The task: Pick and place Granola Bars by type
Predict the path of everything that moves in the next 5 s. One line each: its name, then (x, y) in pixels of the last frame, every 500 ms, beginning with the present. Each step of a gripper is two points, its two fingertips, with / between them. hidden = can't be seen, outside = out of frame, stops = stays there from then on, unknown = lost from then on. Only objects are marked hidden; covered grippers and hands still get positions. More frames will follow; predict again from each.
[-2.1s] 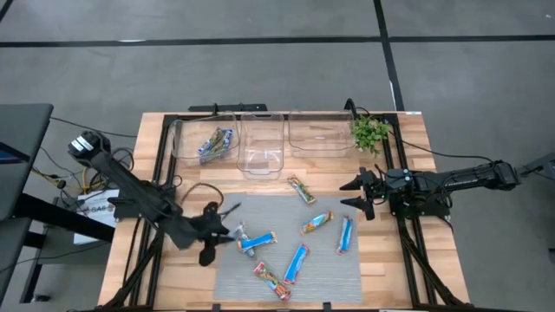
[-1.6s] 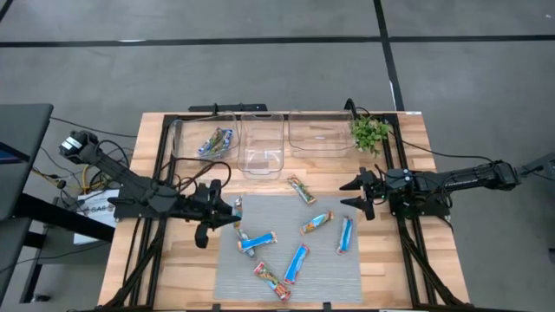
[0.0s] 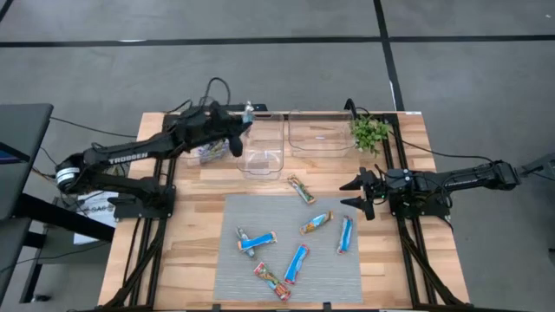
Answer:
light blue and white granola bar: (247, 118) (264, 129) (263, 141) (265, 152) stops
robot's left gripper: (250, 118)/(252, 121) (262, 133)/(264, 136) (261, 138)/(262, 142) (262, 137)/(265, 145) (275, 121)/(279, 129) (269, 117)/(273, 124) (281, 147)/(283, 156) (274, 236)/(268, 247) (266, 247)/(261, 259) (261, 238)/(261, 249) (255, 237)/(256, 248)

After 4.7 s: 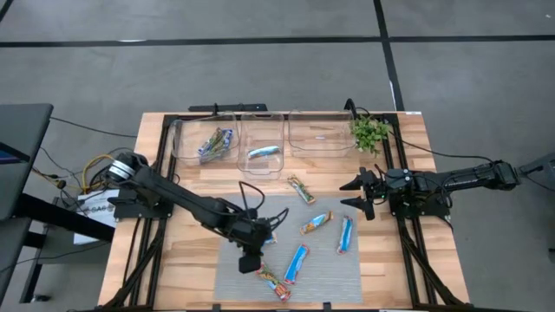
bright blue granola bar: (258, 241) hidden hidden hidden hidden (289, 235) (310, 210) (307, 171) (291, 135) (273, 121) (262, 139)
robot's left gripper: (262, 244)/(263, 255) (255, 238)/(255, 249) (256, 234)/(256, 245) (253, 237)/(254, 247) (259, 245)/(259, 247) (289, 237)/(289, 239) (304, 228)/(304, 230) (305, 184)/(306, 186) (283, 124)/(284, 126) (268, 133)/(270, 134) (258, 142)/(259, 143)

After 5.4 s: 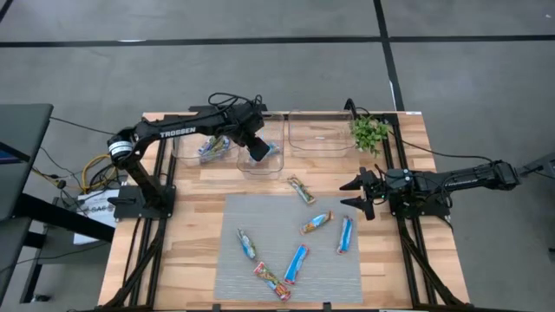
green and blue granola bar: (246, 244) (246, 244) (246, 244) (246, 244) (246, 244) (246, 244) (247, 244) (248, 248) (254, 249) (281, 245) (290, 231)
robot's left gripper: (257, 143)/(261, 147) (265, 144)/(270, 152) (296, 188)/(291, 198) (282, 238)/(271, 246) (247, 249)/(236, 258) (243, 237)/(234, 246) (252, 237)/(243, 245) (248, 242)/(241, 249) (250, 247)/(249, 248) (288, 245)/(287, 248) (291, 241)/(290, 244)

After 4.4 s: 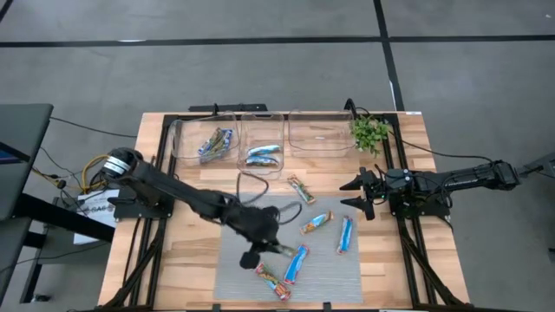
green and blue granola bar: (279, 248) (288, 234) (293, 192) (290, 121) (289, 111) (309, 111) hidden hidden (307, 146) hidden (307, 146)
robot's left gripper: (281, 250)/(280, 253) (290, 243)/(289, 247) (302, 195)/(302, 198) (290, 118)/(291, 120) (289, 110)/(290, 111) (311, 114)/(312, 116) (313, 118)/(314, 121) (311, 113)/(314, 122) (321, 123)/(323, 131) (326, 161)/(321, 166) (307, 179)/(302, 186)

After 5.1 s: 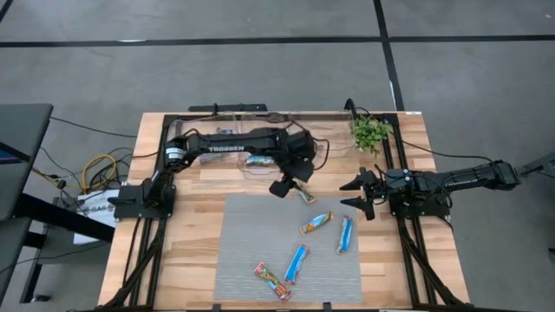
green and brown granola bar: (301, 190) (301, 190) (301, 190) (301, 190) (302, 190) (305, 186) (306, 180) (297, 166) (288, 152) (274, 143) (267, 151)
robot's left gripper: (306, 183)/(301, 190) (298, 174)/(293, 182) (306, 180)/(302, 188) (307, 182)/(302, 195) (305, 185)/(300, 197) (304, 189)/(302, 194) (316, 182)/(315, 184) (334, 158)/(335, 160) (306, 151)/(306, 153) (273, 145)/(273, 146) (267, 138)/(268, 141)

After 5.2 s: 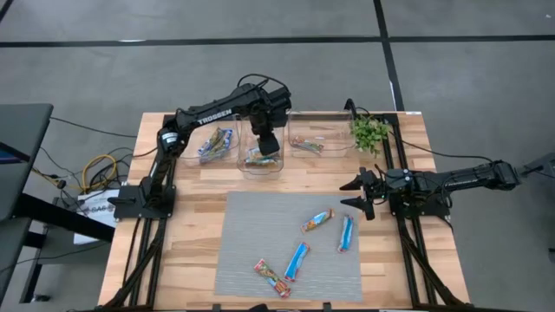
red and brown granola bar: (272, 277) (272, 277) (272, 277) (272, 277) (272, 277) (272, 277) (272, 277) (272, 277) (272, 277) (286, 249) (304, 214)
robot's left gripper: (266, 138)/(268, 143) (279, 146)/(281, 153) (308, 187)/(303, 194) (286, 244)/(277, 250) (269, 278)/(259, 285) (268, 271)/(259, 279) (277, 265)/(270, 273) (280, 268)/(271, 282) (279, 273)/(270, 285) (276, 277)/(275, 279) (306, 256)/(305, 259)

